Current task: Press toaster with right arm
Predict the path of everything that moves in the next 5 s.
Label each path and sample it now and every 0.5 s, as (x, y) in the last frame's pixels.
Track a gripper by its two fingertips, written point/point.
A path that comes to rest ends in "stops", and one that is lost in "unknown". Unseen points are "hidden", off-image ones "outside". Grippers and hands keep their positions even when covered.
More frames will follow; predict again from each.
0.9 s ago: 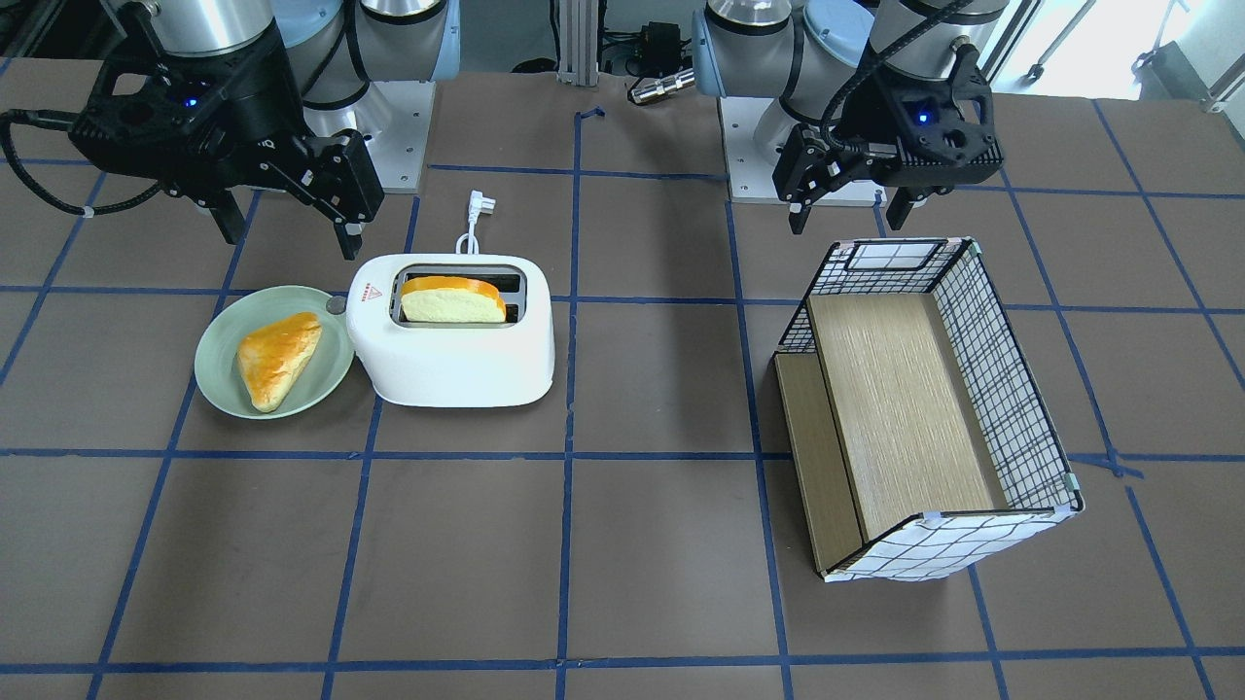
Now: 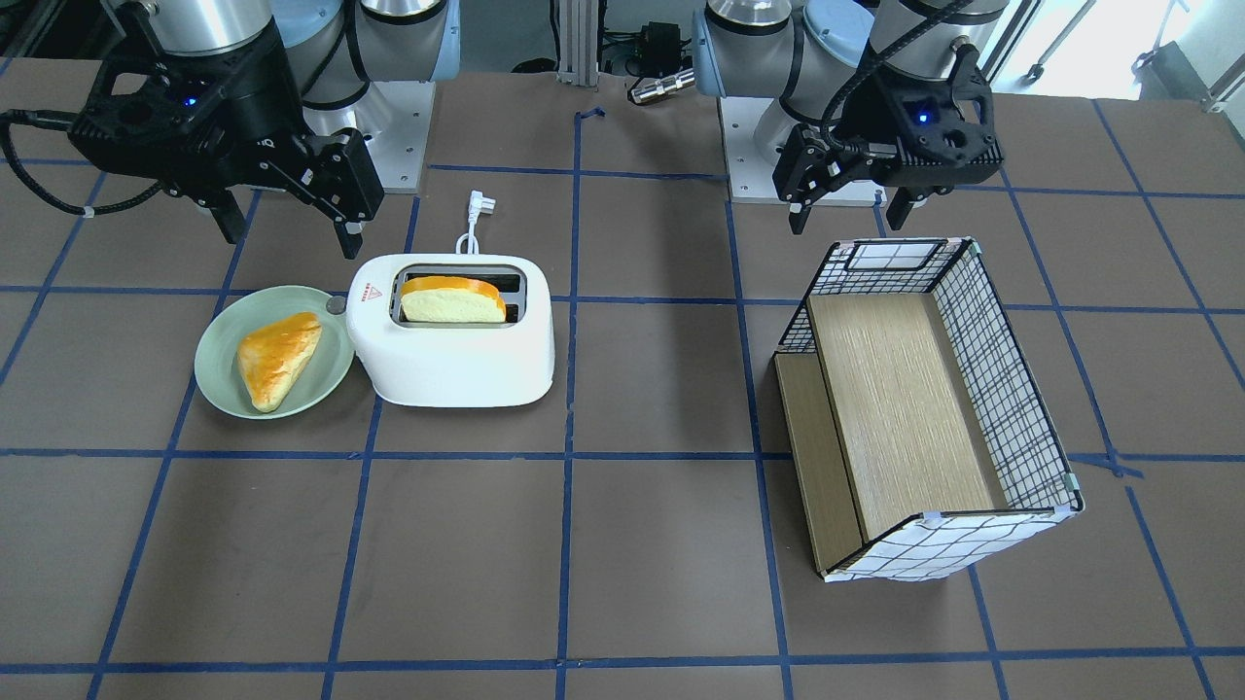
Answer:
robot's right gripper: (349, 252)/(243, 237) (335, 247)/(239, 232) (292, 218)/(263, 213) (258, 207)/(257, 207) (252, 232)/(251, 232) (273, 261)/(273, 261) (318, 277)/(318, 278) (328, 294)/(328, 294) (335, 304)/(335, 304) (337, 313)/(337, 313) (341, 318)/(341, 318)

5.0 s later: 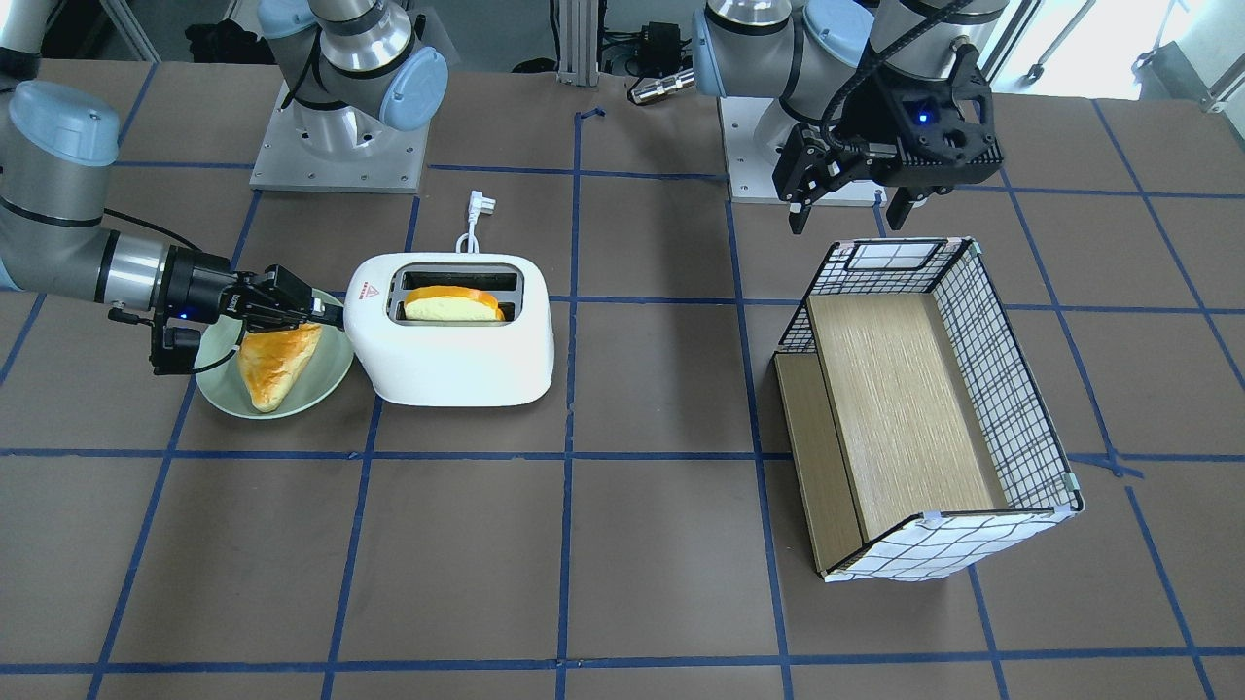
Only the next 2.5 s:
robot's right gripper: (341, 318)/(341, 318) (329, 319)/(329, 319) (263, 293)/(263, 294) (221, 263)/(218, 263) (276, 243)/(241, 237) (308, 274)/(212, 256)

